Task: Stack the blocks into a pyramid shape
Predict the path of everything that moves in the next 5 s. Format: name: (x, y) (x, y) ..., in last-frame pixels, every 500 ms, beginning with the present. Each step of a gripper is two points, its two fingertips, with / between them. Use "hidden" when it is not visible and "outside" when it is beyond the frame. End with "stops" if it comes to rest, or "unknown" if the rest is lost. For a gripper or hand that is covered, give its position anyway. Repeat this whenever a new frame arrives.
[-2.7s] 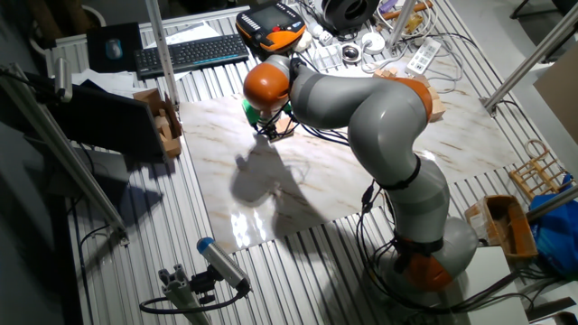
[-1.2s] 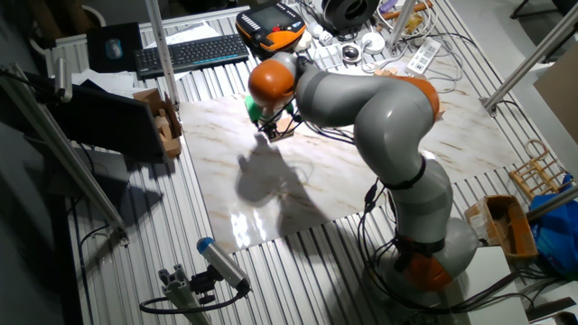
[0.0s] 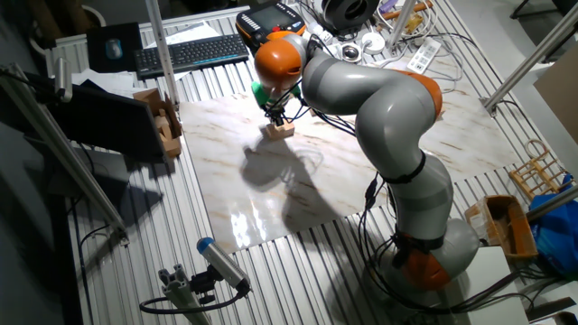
gripper: (273, 120)/(273, 120) (273, 120)/(273, 120) (273, 120)/(273, 120) (270, 115)/(270, 115) (270, 112)/(270, 112) (273, 107)/(274, 110) (276, 103)/(278, 113) (276, 97)/(279, 116) stops

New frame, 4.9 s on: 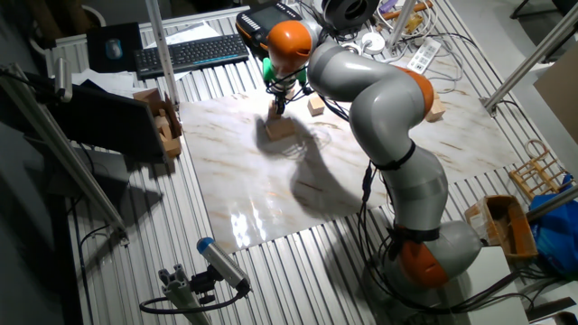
wooden cube: (275, 110) (275, 110) (275, 110) (275, 110) (275, 110) (276, 110) (277, 107) (279, 106) (282, 105) (285, 106) (298, 109)
gripper: (276, 96)/(277, 112) (276, 97)/(277, 112) (276, 97)/(276, 113) (275, 99)/(275, 115) (274, 102)/(274, 113) (275, 101)/(275, 112) (275, 98)/(277, 109) (276, 98)/(280, 108) (277, 97)/(283, 108) (285, 98)/(290, 109) (295, 102)/(300, 112)

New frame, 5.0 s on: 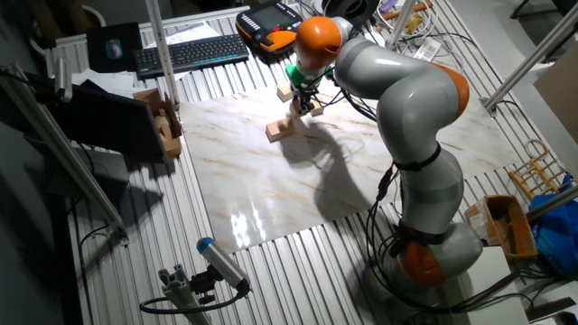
wooden cube: (298, 109) (298, 112) (298, 114) (299, 116) (299, 119) stops
gripper: (295, 102)/(300, 112) (297, 104)/(302, 115) (295, 109)/(300, 119) (296, 112)/(301, 122) (296, 113)/(301, 124) stops

